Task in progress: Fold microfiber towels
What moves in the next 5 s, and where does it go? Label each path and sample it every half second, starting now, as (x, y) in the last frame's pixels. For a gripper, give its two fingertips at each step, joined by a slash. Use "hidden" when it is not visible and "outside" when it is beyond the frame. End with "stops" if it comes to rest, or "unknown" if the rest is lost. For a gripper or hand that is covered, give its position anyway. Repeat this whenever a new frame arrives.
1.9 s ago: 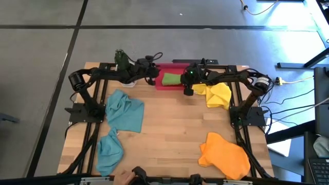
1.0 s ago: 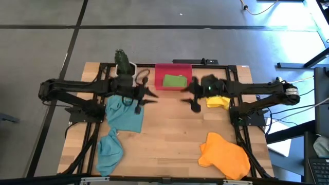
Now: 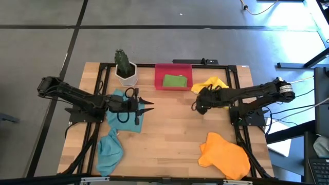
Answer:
yellow microfiber towel: (214, 93) (214, 93) (214, 93) (213, 93) (208, 99) (202, 107) (196, 113) (191, 118) (187, 119) stops
robot's left gripper: (154, 104)/(154, 108) (154, 106)/(154, 110) (154, 106)/(154, 110) (154, 106)/(154, 110) (157, 110)/(157, 114) (164, 113)/(164, 120) (175, 108)/(175, 116) (181, 106)/(180, 114) (181, 112)/(179, 120) (180, 116)/(177, 123) (180, 113)/(178, 120)
robot's right gripper: (203, 101)/(209, 95) (207, 94)/(213, 89) (211, 93)/(215, 90) (210, 91)/(210, 91) (198, 97)/(198, 97) (193, 106)/(193, 106) (191, 107)/(191, 106) (185, 113)/(186, 112) (180, 117)/(180, 117) (178, 118)/(178, 118) (178, 119)/(178, 118)

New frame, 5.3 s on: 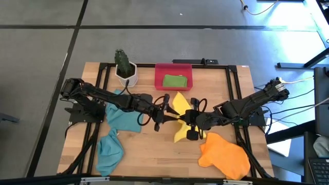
yellow microfiber towel: (186, 119) (186, 119) (185, 118) (185, 117) (186, 115) (186, 113) (184, 110) (182, 105) (175, 100) (167, 97) (164, 95)
robot's left gripper: (179, 115)/(178, 119) (178, 116)/(178, 116) (179, 111)/(179, 111) (179, 106)/(179, 106) (179, 100)/(179, 100) (179, 94)/(179, 94) (178, 88)/(178, 88) (178, 86)/(178, 86) (170, 78)/(170, 78) (166, 73)/(166, 73) (165, 72)/(165, 72)
robot's right gripper: (178, 119)/(178, 118) (178, 119)/(178, 119) (180, 125)/(181, 117) (183, 135)/(184, 125) (177, 134)/(178, 127) (174, 130)/(177, 123) (176, 126)/(178, 119) (178, 120)/(180, 115) (182, 117)/(186, 112) (177, 112)/(183, 108) (162, 129)/(165, 121)

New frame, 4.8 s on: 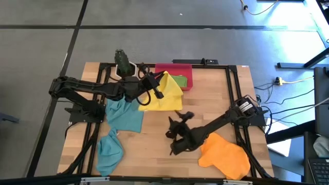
yellow microfiber towel: (164, 95) (164, 94) (164, 94) (165, 95) (167, 99) (169, 103) (173, 117) (171, 124) (170, 124) (174, 114) (173, 115)
robot's left gripper: (165, 72)/(165, 72) (164, 72)/(164, 72) (164, 72)/(164, 72) (164, 72)/(164, 72) (164, 77)/(164, 77) (160, 81)/(160, 81) (155, 103)/(155, 103) (152, 104)/(152, 104) (155, 97)/(155, 97) (157, 90)/(157, 90) (157, 96)/(157, 96)
robot's right gripper: (169, 117)/(174, 111) (162, 117)/(166, 110) (157, 106)/(163, 99) (159, 103)/(163, 99) (167, 107)/(167, 107) (185, 101)/(185, 101) (190, 120)/(190, 120) (197, 118)/(197, 118) (199, 107)/(199, 107) (204, 93)/(204, 93) (197, 102)/(197, 102)

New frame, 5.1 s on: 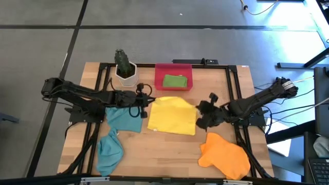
robot's left gripper: (157, 100)/(157, 100) (152, 113)/(152, 113) (154, 103)/(154, 103) (155, 92)/(155, 92) (154, 93)/(154, 93) (153, 103)/(153, 103) (152, 114)/(152, 114) (156, 94)/(156, 94) (154, 88)/(154, 88) (153, 92)/(153, 92) (153, 102)/(153, 102)
robot's right gripper: (196, 107)/(196, 107) (193, 126)/(193, 126) (194, 115)/(194, 115) (200, 96)/(200, 96) (198, 90)/(198, 90) (194, 109)/(194, 109) (192, 123)/(192, 123) (196, 107)/(196, 107) (200, 90)/(200, 90) (200, 86)/(200, 86) (195, 102)/(195, 102)

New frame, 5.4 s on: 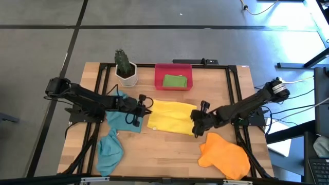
robot's left gripper: (152, 113)/(152, 113) (151, 120)/(151, 120) (150, 123)/(150, 123) (149, 124)/(148, 126) (148, 123)/(147, 126) (152, 119)/(151, 123) (157, 107)/(157, 110) (155, 102)/(156, 105) (161, 115)/(161, 118) (173, 122)/(172, 126) (174, 126)/(174, 130)
robot's right gripper: (192, 117)/(192, 117) (192, 125)/(192, 125) (192, 132)/(192, 131) (190, 137)/(190, 133) (191, 139)/(191, 133) (186, 132)/(187, 127) (185, 117)/(186, 114) (189, 110)/(190, 108) stops

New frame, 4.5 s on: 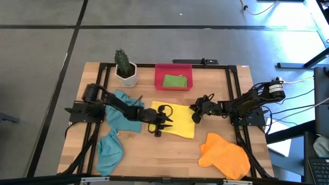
robot's left gripper: (173, 122)/(172, 126) (174, 126)/(174, 130) (164, 122)/(164, 126) (155, 113)/(155, 116) (154, 108)/(154, 112) (156, 105)/(155, 109) (162, 122)/(161, 126) (163, 135)/(162, 139) (166, 141)/(163, 146) (163, 138)/(159, 144) (165, 134)/(162, 140)
robot's right gripper: (189, 107)/(190, 106) (190, 108)/(190, 106) (191, 110)/(192, 109) (191, 115)/(192, 114) (192, 124)/(192, 123) (190, 139)/(191, 137) (188, 135)/(188, 133) (191, 135)/(190, 128) (191, 135)/(189, 127) stops

